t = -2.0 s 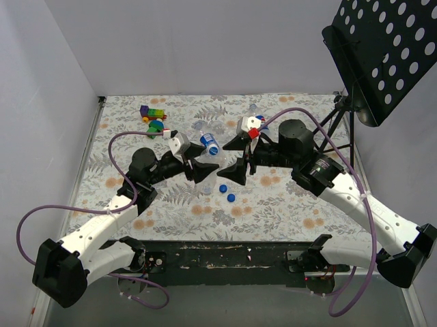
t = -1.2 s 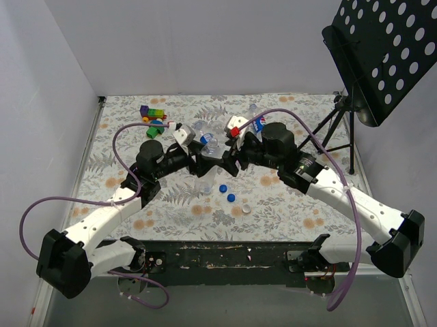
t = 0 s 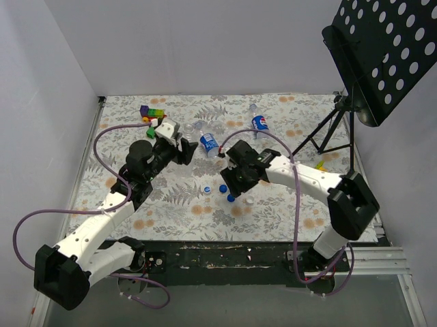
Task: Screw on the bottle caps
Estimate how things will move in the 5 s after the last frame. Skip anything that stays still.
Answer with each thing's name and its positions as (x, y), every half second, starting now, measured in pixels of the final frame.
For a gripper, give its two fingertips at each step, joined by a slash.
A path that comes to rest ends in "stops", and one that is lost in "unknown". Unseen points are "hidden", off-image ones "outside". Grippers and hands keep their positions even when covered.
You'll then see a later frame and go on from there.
clear unlabelled plastic bottle: (184, 150) (162, 142) (162, 141) (164, 144) (186, 159) (202, 172) (201, 175) (200, 178) (200, 185) (199, 184) (196, 180)
blue and white bottle cap: (207, 190) (207, 190) (207, 190) hidden hidden hidden hidden (218, 170) (220, 176) (217, 175) (213, 169)
robot's left gripper: (182, 134)/(196, 142) (153, 126)/(170, 130) (151, 126)/(169, 130) (159, 126)/(176, 132) (186, 140)/(197, 153) (210, 160)/(213, 177) (212, 164)/(214, 182) (213, 168)/(213, 185) (215, 179)/(212, 194) (213, 181)/(210, 196) (208, 169)/(209, 188)
robot's right gripper: (232, 196)/(242, 189) (203, 190)/(212, 182) (205, 192)/(211, 185) (209, 189)/(213, 185) (219, 166)/(224, 160) (222, 169)/(224, 161) (217, 171)/(219, 163) (215, 173)/(216, 164) (219, 182)/(217, 174) (217, 185)/(214, 177) (209, 175)/(208, 166)

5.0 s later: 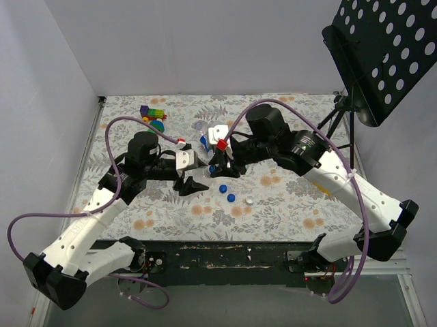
clear unlabelled plastic bottle: (196, 180) (202, 181) (208, 182) (210, 187) (210, 188) (210, 188) (209, 188) (208, 192) stops
blue and white bottle cap: (212, 169) (216, 166) (220, 163) (219, 163) hidden hidden hidden hidden hidden (220, 169) (221, 174)
robot's left gripper: (208, 169)/(210, 187) (211, 162)/(216, 180) (216, 162)/(223, 179) (214, 170)/(223, 183) (214, 170)/(223, 183) (214, 170)/(223, 183) (213, 171)/(222, 184) (216, 177)/(222, 191) (213, 186)/(216, 202) (214, 183)/(216, 199) (215, 181)/(217, 197)
robot's right gripper: (209, 174)/(208, 166) (211, 161)/(215, 156) (215, 157)/(225, 150) (219, 153)/(234, 142) (216, 166)/(227, 157) (215, 167)/(222, 161) (215, 167)/(220, 162) (218, 173)/(222, 168) (218, 170)/(221, 164) (218, 173)/(221, 167) (221, 178)/(223, 172)

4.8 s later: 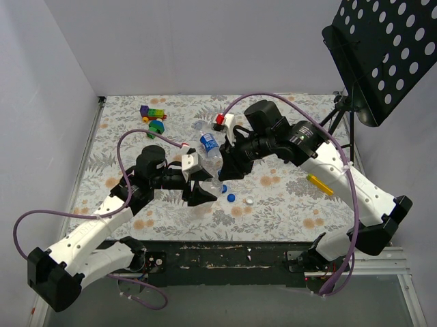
clear unlabelled plastic bottle: (206, 193) (207, 194) (206, 194) (205, 194) (205, 194) (205, 195) (205, 193) (204, 185) (205, 185) (207, 189) (208, 193)
blue and white bottle cap: (221, 174) (223, 176) (223, 177) (223, 178) (223, 177) (222, 178) (221, 177) hidden hidden hidden (215, 166)
robot's left gripper: (215, 181)/(217, 197) (217, 181)/(218, 197) (218, 182)/(217, 198) (219, 180)/(218, 196) (219, 182)/(217, 197) (219, 183)/(217, 198) (216, 181)/(216, 198) (214, 173)/(217, 190) (213, 167)/(219, 184) (213, 170)/(221, 185) (214, 176)/(218, 189)
robot's right gripper: (219, 177)/(222, 171) (221, 180)/(223, 174) (223, 183)/(224, 176) (223, 181)/(223, 174) (222, 182)/(221, 174) (221, 183)/(220, 175) (219, 184)/(219, 176) (217, 175)/(220, 169) (217, 169)/(222, 166) (218, 164)/(230, 151) (227, 175)/(229, 159)

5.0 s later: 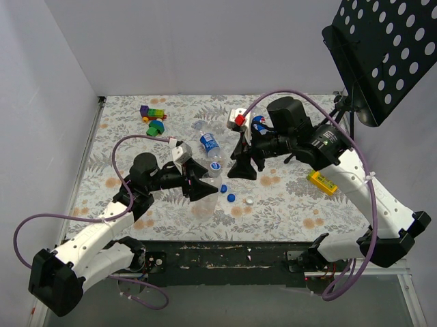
clear unlabelled plastic bottle: (208, 193) (208, 193) (208, 193) (206, 193) (203, 188) (201, 182) (202, 175) (202, 171) (202, 173) (202, 174) (202, 177)
robot's left gripper: (214, 175)/(218, 188) (216, 177)/(218, 191) (215, 176)/(218, 190) (216, 178)/(216, 193) (215, 180)/(212, 198) (210, 165)/(213, 183) (202, 158)/(212, 173) (201, 159)/(211, 174) (201, 160)/(211, 175) (202, 162)/(212, 177) (202, 165)/(212, 179)
robot's right gripper: (227, 174)/(230, 158) (219, 174)/(220, 156) (214, 173)/(215, 163) (217, 175)/(217, 168) (219, 181)/(218, 173) (215, 167)/(215, 160) (212, 156)/(217, 152) (210, 150)/(214, 146) (209, 160)/(213, 156) (208, 162)/(212, 157) (205, 165)/(209, 161)

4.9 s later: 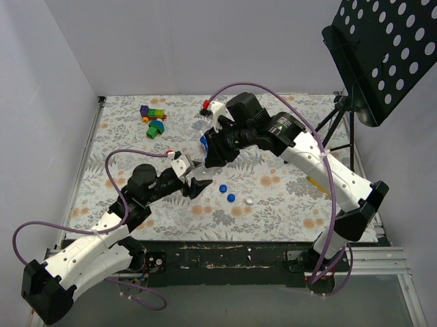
clear unlabelled plastic bottle: (201, 176) (203, 178) (202, 181) (201, 183) (200, 184) (199, 180) (200, 175) (203, 182) (207, 188) (209, 191) (210, 191)
blue and white bottle cap: hidden hidden hidden hidden hidden hidden (206, 154) (211, 160) (216, 167) (220, 170) (223, 169)
robot's left gripper: (203, 165)/(212, 179) (203, 164)/(213, 177) (203, 167)/(212, 181) (201, 166)/(211, 180) (201, 166)/(211, 180) (199, 162)/(209, 176) (205, 159)/(215, 173) (215, 171)/(220, 188) (217, 174)/(221, 191) (217, 171)/(221, 188) (215, 163)/(224, 178)
robot's right gripper: (206, 165)/(210, 160) (206, 164)/(210, 159) (204, 167)/(208, 163) (203, 168)/(207, 163) (201, 168)/(205, 163) (200, 171)/(209, 159) (221, 158)/(226, 143) (221, 172)/(219, 154) (219, 177)/(216, 163) (218, 173)/(218, 167) (217, 163)/(225, 157)

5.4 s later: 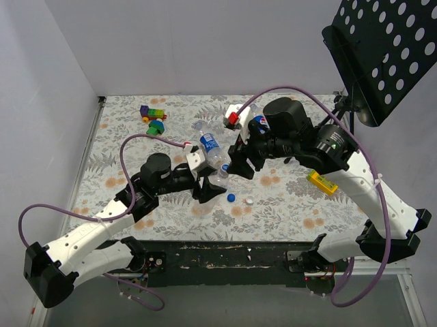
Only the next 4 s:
clear unlabelled plastic bottle: (211, 191) (211, 192) (210, 192) (210, 192) (210, 192) (205, 192) (201, 192) stops
blue and white bottle cap: (225, 168) hidden hidden hidden hidden (229, 170) (227, 173) (223, 177) (220, 177)
robot's left gripper: (219, 173)/(225, 189) (221, 176)/(226, 192) (220, 175)/(225, 191) (220, 174)/(225, 190) (220, 175)/(225, 191) (213, 176)/(214, 191) (213, 181)/(211, 197) stops
robot's right gripper: (226, 170)/(233, 153) (219, 178)/(225, 163) (219, 174)/(225, 163) (222, 174)/(227, 166) (224, 174)/(228, 168) (221, 174)/(223, 167) (225, 179)/(225, 170) (221, 183)/(219, 174) (218, 182)/(215, 173)

